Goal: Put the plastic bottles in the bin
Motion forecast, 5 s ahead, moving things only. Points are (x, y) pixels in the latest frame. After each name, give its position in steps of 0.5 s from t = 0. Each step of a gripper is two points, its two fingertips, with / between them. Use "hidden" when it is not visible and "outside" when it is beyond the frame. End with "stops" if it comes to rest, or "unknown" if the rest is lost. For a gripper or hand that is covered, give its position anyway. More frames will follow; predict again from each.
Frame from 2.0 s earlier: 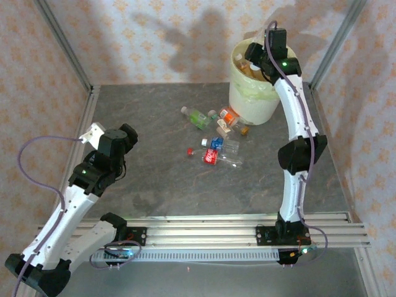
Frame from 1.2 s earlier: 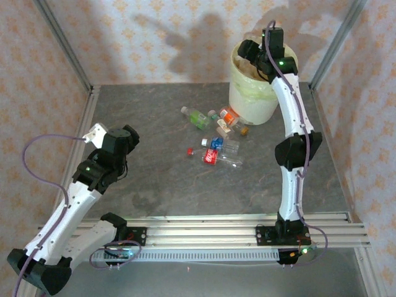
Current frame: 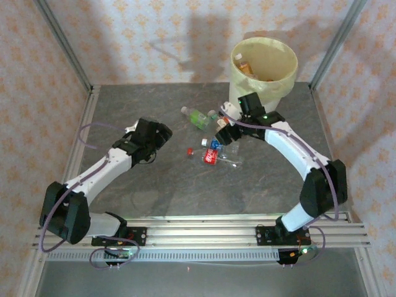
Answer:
red-label cola bottle: (217, 158) (217, 158) (217, 158) (219, 162) (221, 174) (223, 177) (228, 175) (239, 148) (255, 96) (265, 68) (267, 68)
robot's left gripper: (151, 148)/(166, 133) (165, 156)/(179, 140) (185, 138)/(201, 127) (194, 152)/(210, 142) (205, 164)/(223, 155) (206, 165)/(224, 155) (208, 158)/(226, 150) (197, 159)/(216, 150) (195, 158)/(213, 149) stops
robot's right gripper: (219, 136)/(231, 124) (217, 167)/(223, 153) (223, 149)/(242, 153) (226, 157)/(239, 175) (236, 158)/(243, 177) (239, 166)/(243, 178) (239, 158)/(248, 165) (245, 126)/(256, 131) (262, 55)/(276, 61) (289, 24)/(302, 32) (293, 20)/(307, 26)

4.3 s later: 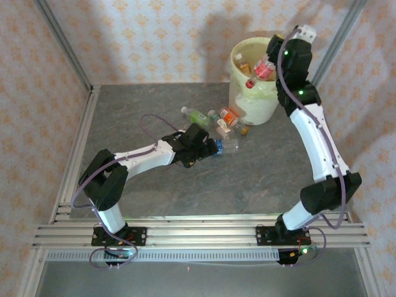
red-label cola bottle: (264, 68) (266, 68) (268, 68) hidden hidden hidden hidden hidden hidden (260, 76) (260, 76)
robot's left gripper: (194, 158)/(213, 149) (192, 159)/(212, 151) (192, 160)/(211, 151) (192, 160)/(211, 152) (192, 160)/(211, 152) (192, 161)/(211, 153) (191, 162)/(211, 154) (191, 163)/(211, 155) (185, 155)/(204, 146) (161, 155)/(178, 141) (159, 156)/(177, 142)
robot's right gripper: (279, 37)/(293, 43) (297, 15)/(310, 23) (273, 38)/(286, 39) (248, 53)/(268, 50) (242, 50)/(265, 48) (241, 39)/(262, 39) (240, 67)/(261, 68) (244, 68)/(265, 70) (243, 81)/(265, 80) (214, 144)/(226, 128) (217, 158)/(224, 139)

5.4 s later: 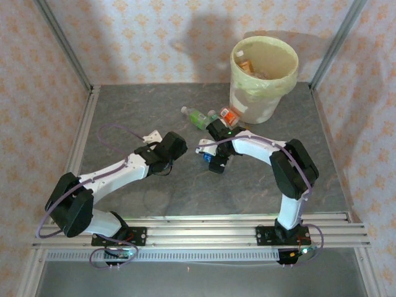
blue-label bottle: (215, 157) (214, 156) (214, 146) (231, 99) (244, 63) (254, 47) (260, 54) (267, 61) stops
robot's left gripper: (161, 158)/(178, 145) (161, 159)/(179, 145) (158, 160)/(176, 146) (158, 160)/(175, 146) (157, 162)/(174, 148) (154, 164)/(172, 150) (153, 165)/(170, 151) (154, 166)/(171, 152) (160, 160)/(179, 148) (178, 136)/(196, 125) (184, 115)/(200, 104)
robot's right gripper: (215, 167)/(220, 149) (216, 163)/(219, 152) (215, 150)/(221, 140) (229, 101)/(240, 95) (245, 60)/(256, 54) (255, 53)/(266, 46) (251, 56)/(267, 41) (254, 37)/(278, 30) (256, 58)/(276, 61) (261, 100)/(278, 109) (263, 104)/(281, 112)

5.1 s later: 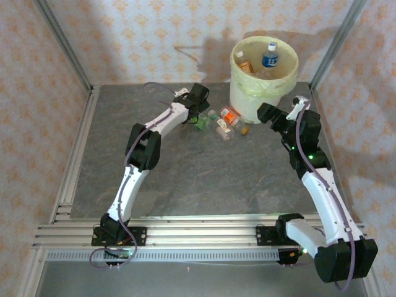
green-label bottle: (197, 118) (194, 120) (202, 111) (214, 108) (219, 111) (220, 110) (225, 111) (231, 111) (251, 86) (263, 53) (273, 58)
robot's left gripper: (184, 115)/(200, 104) (183, 120)/(195, 113) (187, 116)/(197, 109) (206, 99)/(215, 94) (213, 100)/(224, 96) (215, 101)/(226, 97) (213, 104)/(228, 98) (200, 98)/(219, 91) (167, 111)/(186, 101) (145, 128)/(164, 117) (127, 138)/(145, 124)
robot's right gripper: (263, 105)/(282, 112) (265, 108)/(283, 118) (257, 111)/(275, 119) (233, 122)/(249, 126) (216, 123)/(230, 123) (214, 120)/(222, 119) (217, 118)/(226, 118) (223, 120)/(233, 121) (240, 100)/(250, 101) (253, 66)/(265, 66) (270, 54)/(283, 52)

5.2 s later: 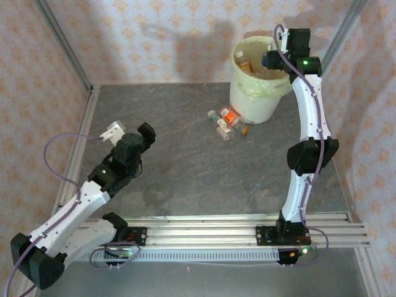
blue-label bottle: (269, 62) (261, 64) stops
green-label bottle: (277, 61) (277, 70) (276, 75) stops
cream-label bottle with green neck: (222, 126) (222, 126) (222, 126) (222, 126) (222, 126) (221, 125) (217, 124) (214, 119) (215, 110) (217, 100) (224, 84)
robot's left gripper: (126, 140)/(144, 126) (126, 140)/(144, 126) (132, 141)/(151, 128) (139, 142)/(157, 130) (139, 142)/(158, 129) (140, 142)/(159, 130) (140, 142)/(159, 130) (141, 142)/(160, 130) (141, 142)/(160, 130) (154, 136)/(173, 125) (177, 127)/(197, 122)
robot's right gripper: (272, 58)/(292, 56) (278, 58)/(302, 58) (278, 65)/(304, 69) (241, 101)/(262, 99) (218, 124)/(237, 116) (214, 136)/(233, 130) (211, 129)/(229, 123) (207, 128)/(222, 125) (209, 132)/(219, 129) (210, 110)/(221, 108) (218, 95)/(230, 92)

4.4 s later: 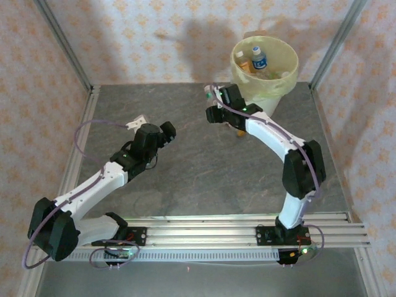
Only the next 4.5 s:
cream-label bottle with green neck: (215, 103) (223, 87) (253, 47) (264, 47) (269, 58) (268, 68) stops
robot's left gripper: (150, 137)/(168, 126) (175, 128)/(194, 122) (177, 129)/(197, 123) (173, 129)/(194, 124) (174, 133)/(194, 127) (174, 134)/(195, 127) (177, 134)/(197, 128) (182, 138)/(202, 131) (180, 136)/(199, 129) (176, 138)/(195, 130)
robot's right gripper: (210, 114)/(221, 111) (214, 100)/(225, 97) (250, 55)/(263, 53) (265, 52)/(278, 49) (266, 56)/(287, 46) (269, 61)/(295, 58) (239, 121)/(258, 124) (228, 127)/(246, 129) (226, 128)/(238, 130) (224, 125)/(234, 126)

